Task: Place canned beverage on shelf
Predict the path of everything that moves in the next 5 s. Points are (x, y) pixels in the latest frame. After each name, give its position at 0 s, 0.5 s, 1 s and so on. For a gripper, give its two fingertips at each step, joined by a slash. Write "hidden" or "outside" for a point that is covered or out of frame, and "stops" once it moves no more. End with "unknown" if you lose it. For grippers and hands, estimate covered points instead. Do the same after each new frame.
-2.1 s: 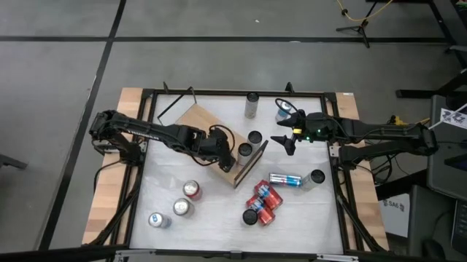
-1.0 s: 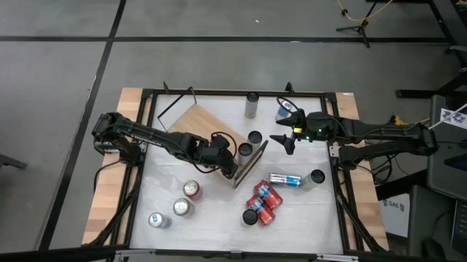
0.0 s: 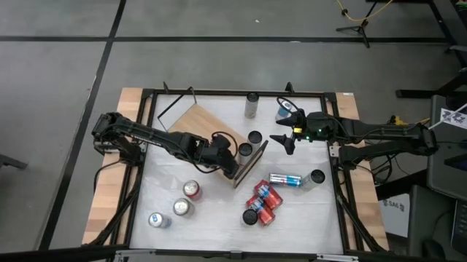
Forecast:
robot's left gripper: (225, 157)/(236, 165) (228, 160)/(239, 168) (230, 160)/(242, 168) (230, 156)/(241, 164) (226, 144)/(235, 154) (224, 137)/(229, 152) (210, 135)/(214, 150) stops
robot's right gripper: (270, 136)/(276, 123) (270, 136)/(276, 123) (270, 136)/(276, 123) (268, 139)/(272, 125) (267, 146)/(264, 131) (252, 164)/(247, 147) (236, 174)/(232, 156) stops

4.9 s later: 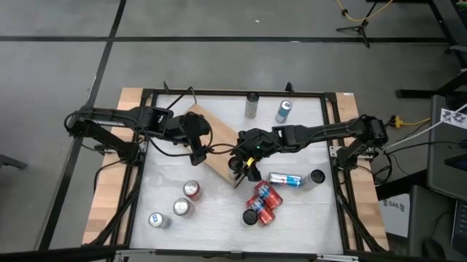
robot's right gripper: (233, 173)/(230, 156) (233, 173)/(230, 156) (233, 170)/(230, 158) (234, 173)/(230, 161) (234, 174)/(230, 160) (234, 174)/(230, 160) (234, 175)/(230, 159) (238, 170)/(233, 151) (247, 157)/(242, 139) stops

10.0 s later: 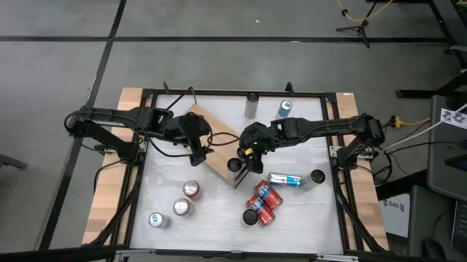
robot's right gripper: (243, 162)/(246, 144) (244, 160)/(247, 141) (251, 150)/(251, 130) (259, 145)/(255, 127) (259, 146)/(255, 128) (258, 147)/(254, 130) (257, 145)/(255, 132) (255, 144)/(256, 132) (255, 148)/(256, 136) stops

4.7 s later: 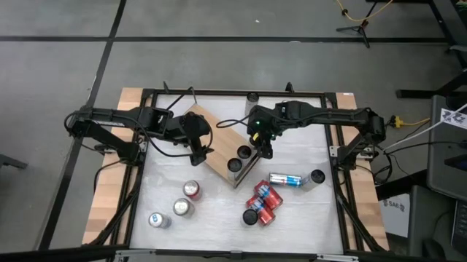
robot's right gripper: (255, 149)/(256, 137) (254, 150)/(255, 138) (254, 151)/(255, 138) (254, 154)/(256, 136) (255, 154)/(256, 136) (260, 149)/(262, 130) (261, 130)/(265, 111) (262, 102)/(264, 83) (255, 101)/(257, 84) (251, 105)/(252, 89) (251, 108)/(251, 93)

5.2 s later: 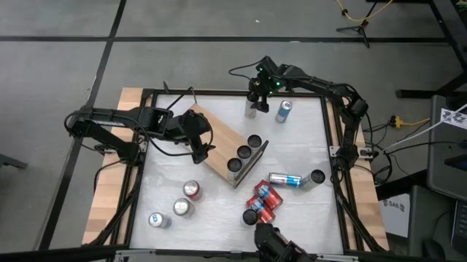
clear jar with black lid: (252, 106) (251, 105) (243, 107) (235, 109) (231, 115) (229, 124) (227, 131) stops
robot's right gripper: (250, 108)/(251, 94) (250, 107)/(252, 94) (248, 108)/(249, 99) (236, 104)/(240, 95) (225, 123)/(228, 112) (225, 130)/(229, 119) (223, 132)/(228, 122) stops

